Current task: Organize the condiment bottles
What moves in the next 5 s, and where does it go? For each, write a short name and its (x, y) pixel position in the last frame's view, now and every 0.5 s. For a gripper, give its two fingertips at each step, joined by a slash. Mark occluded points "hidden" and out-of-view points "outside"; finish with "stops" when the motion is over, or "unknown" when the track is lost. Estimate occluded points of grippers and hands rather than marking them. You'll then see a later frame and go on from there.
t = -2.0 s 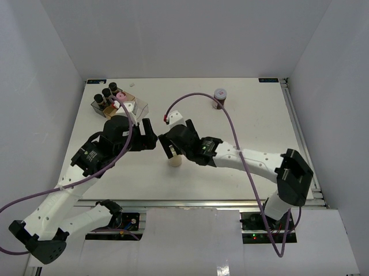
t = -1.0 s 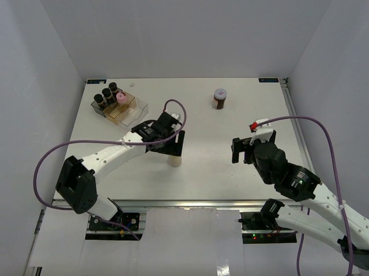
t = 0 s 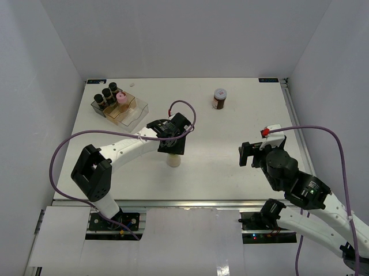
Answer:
cream bottle with yellow cap: (174, 157) (172, 157) (157, 127) (125, 112) (112, 106) stops
robot's left gripper: (167, 151)/(179, 153) (167, 152)/(178, 153) (150, 122)/(161, 121) (106, 99)/(116, 95) (104, 101)/(113, 97) (107, 107)/(116, 103) (104, 108)/(118, 103) (123, 100)/(141, 95) (148, 140)/(164, 141) (149, 149)/(164, 149) (148, 148)/(164, 149)
robot's right gripper: (240, 147)/(263, 143) (240, 147)/(264, 143) (240, 148)/(263, 143) (242, 148)/(265, 143) (243, 147)/(265, 143) (243, 147)/(266, 143) (244, 147)/(267, 143) (231, 138)/(254, 133) (214, 100)/(233, 99) (215, 97)/(232, 96) (212, 97)/(228, 94)

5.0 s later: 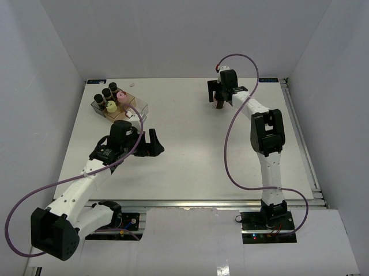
brown jar with silver lid: (219, 98) (203, 120) (177, 148) (168, 156) (168, 156) (168, 156) (168, 156) (168, 156) (160, 146) (139, 112) (133, 109)
robot's left gripper: (148, 148)/(164, 149) (142, 146)/(159, 145) (131, 146)/(149, 142) (126, 147)/(145, 143) (131, 137)/(150, 135) (153, 148)/(171, 149) (158, 151)/(175, 152) (160, 154)/(175, 155) (157, 145)/(171, 146) (130, 102)/(144, 99) (125, 108)/(137, 105)
robot's right gripper: (212, 97)/(228, 94) (209, 108)/(220, 105) (165, 152)/(175, 144) (158, 154)/(173, 142) (167, 116)/(185, 107) (216, 115)/(237, 110) (226, 127)/(247, 121) stops

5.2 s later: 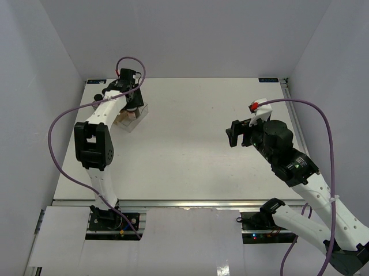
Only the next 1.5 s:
robot's left gripper: (125, 109)/(138, 106) (125, 113)/(137, 110) (122, 112)/(139, 108) (153, 103)/(171, 102)

